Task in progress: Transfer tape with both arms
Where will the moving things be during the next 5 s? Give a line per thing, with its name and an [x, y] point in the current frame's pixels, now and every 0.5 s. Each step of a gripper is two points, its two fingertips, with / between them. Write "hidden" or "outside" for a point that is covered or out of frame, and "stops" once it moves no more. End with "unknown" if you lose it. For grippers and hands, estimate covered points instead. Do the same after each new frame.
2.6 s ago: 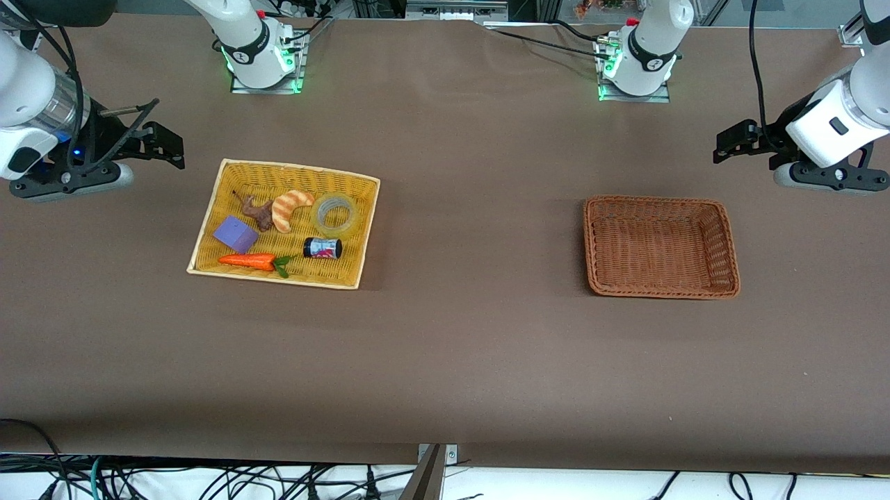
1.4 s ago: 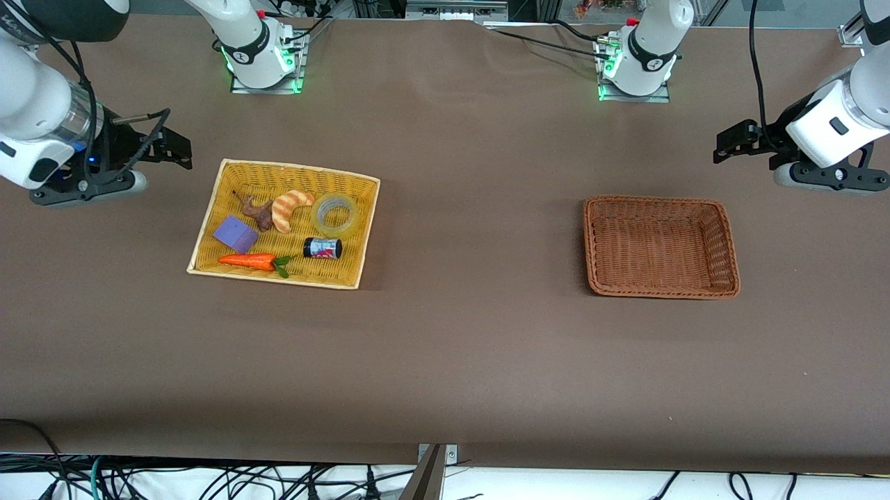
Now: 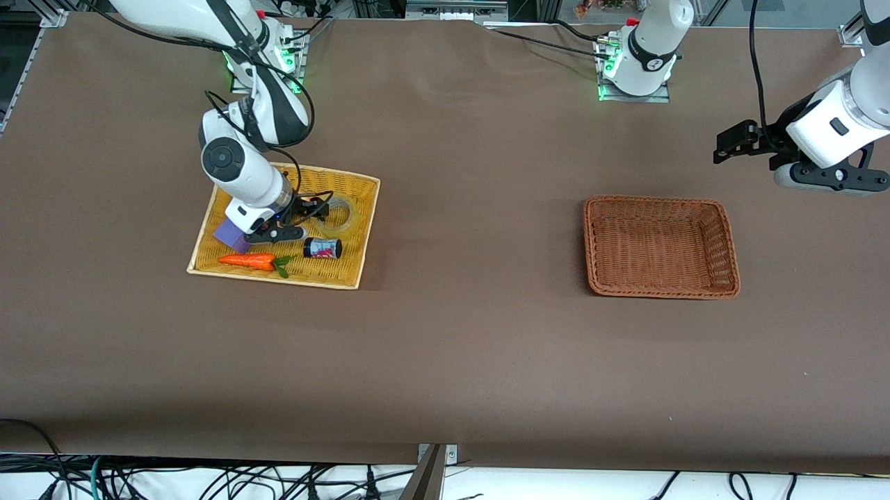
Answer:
yellow tape roll: [335, 214] [337, 216] [339, 219] [405, 200] [471, 209] [485, 214] stops
robot's left gripper: [716, 158]/[767, 164] [716, 158]/[767, 164] [716, 158]/[767, 164] [716, 158]/[768, 164] [716, 159]/[767, 165] [712, 165]/[763, 171] [709, 205]/[759, 209] [625, 239]/[668, 241] [520, 235]/[559, 232] [486, 213]/[522, 209] [488, 207]/[524, 205]
robot's right gripper: [286, 219]/[321, 217] [307, 217]/[328, 215] [308, 218]/[317, 218] [366, 202]/[375, 201] [455, 201]/[464, 202] [461, 214]/[475, 216] [403, 222]/[445, 226] [249, 199]/[298, 195] [135, 172]/[188, 166] [130, 173]/[184, 166] [140, 187]/[192, 181]

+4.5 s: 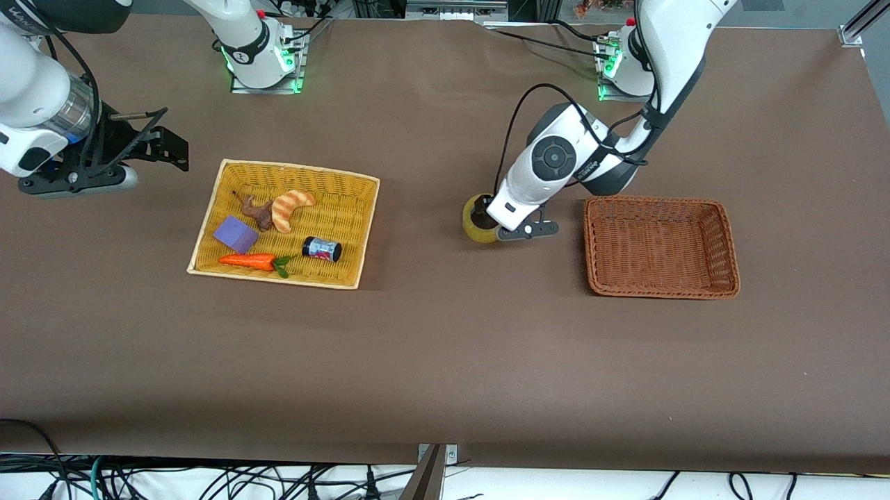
yellow tape roll: [485, 218] [485, 218] [485, 218] [485, 218] [502, 219] [527, 220] [569, 228] [619, 239] [645, 249] stops
robot's left gripper: [485, 211]/[521, 207] [488, 208]/[524, 205] [487, 215]/[522, 214] [487, 222]/[522, 219] [496, 226]/[509, 224] [522, 223]/[531, 222] [656, 233]/[666, 234] [668, 241]/[677, 243] [658, 254]/[667, 255] [654, 260]/[662, 261] [657, 254]/[676, 258]
robot's right gripper: [131, 173]/[185, 167] [140, 188]/[193, 182] [140, 189]/[192, 183] [142, 189]/[194, 183] [143, 189]/[195, 183] [144, 190]/[196, 183] [148, 191]/[199, 185] stops

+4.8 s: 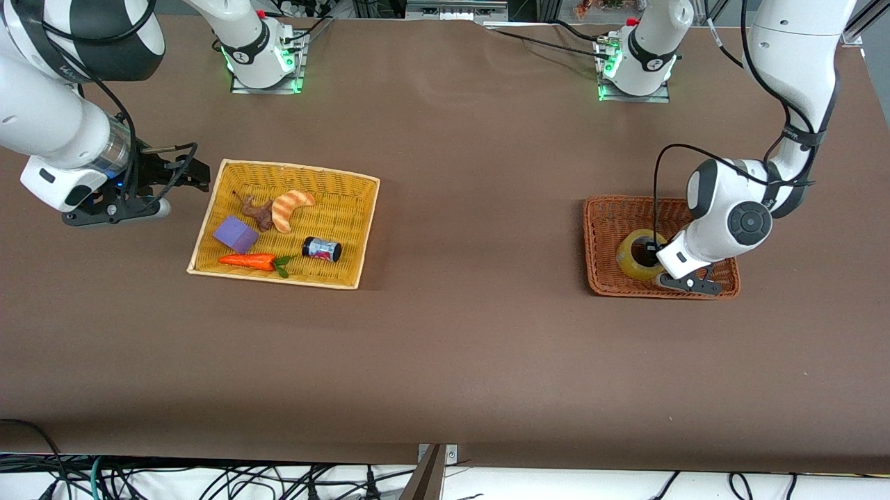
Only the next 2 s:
robot's left gripper: [654, 259]/[664, 261] [669, 247]/[704, 253] [708, 221]/[759, 227] [754, 168]/[812, 172] [746, 173]/[799, 176]

